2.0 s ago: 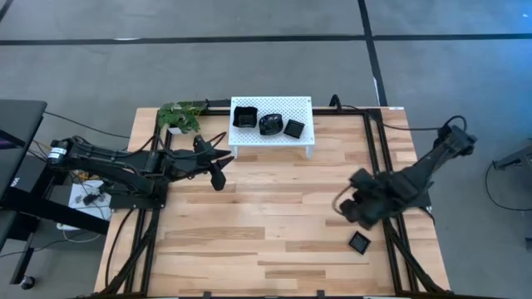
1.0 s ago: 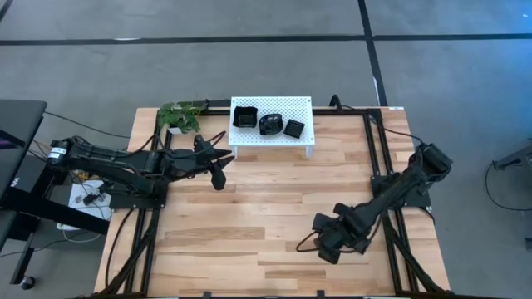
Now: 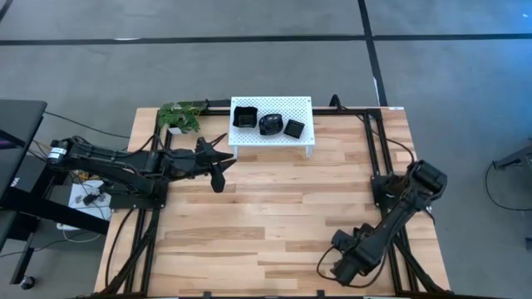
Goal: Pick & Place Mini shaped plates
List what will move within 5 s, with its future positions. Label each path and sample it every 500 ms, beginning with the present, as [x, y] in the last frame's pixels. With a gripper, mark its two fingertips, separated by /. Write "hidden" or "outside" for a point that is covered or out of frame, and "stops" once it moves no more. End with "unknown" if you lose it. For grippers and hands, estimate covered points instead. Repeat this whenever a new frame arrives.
small black square plate: hidden hidden hidden [366, 228] [359, 222] [334, 185] [317, 149] hidden hidden hidden [294, 128]
robot's right gripper: [354, 254]/[357, 250] [357, 250]/[359, 246] [356, 247]/[360, 239] [358, 244]/[360, 240] [357, 243]/[357, 243] [317, 195]/[317, 194] [305, 140]/[305, 140] [293, 127]/[293, 127] [292, 133]/[292, 132] [287, 132]/[289, 126] [292, 143]/[293, 136]

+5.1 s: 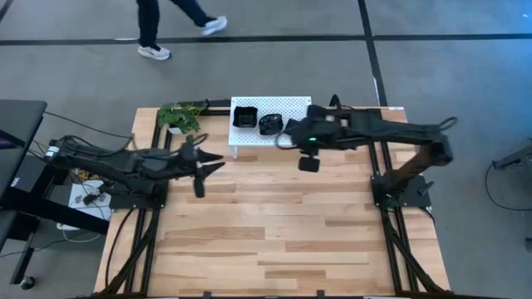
robot's left gripper: [226, 157]/[227, 162] [208, 163]/[209, 169] [203, 163]/[204, 169] stops
robot's right gripper: [296, 143]/[297, 136] [303, 165]/[303, 159] [308, 161]/[309, 155] [311, 174]/[311, 167] [322, 168]/[322, 162] [331, 171]/[331, 164] stops

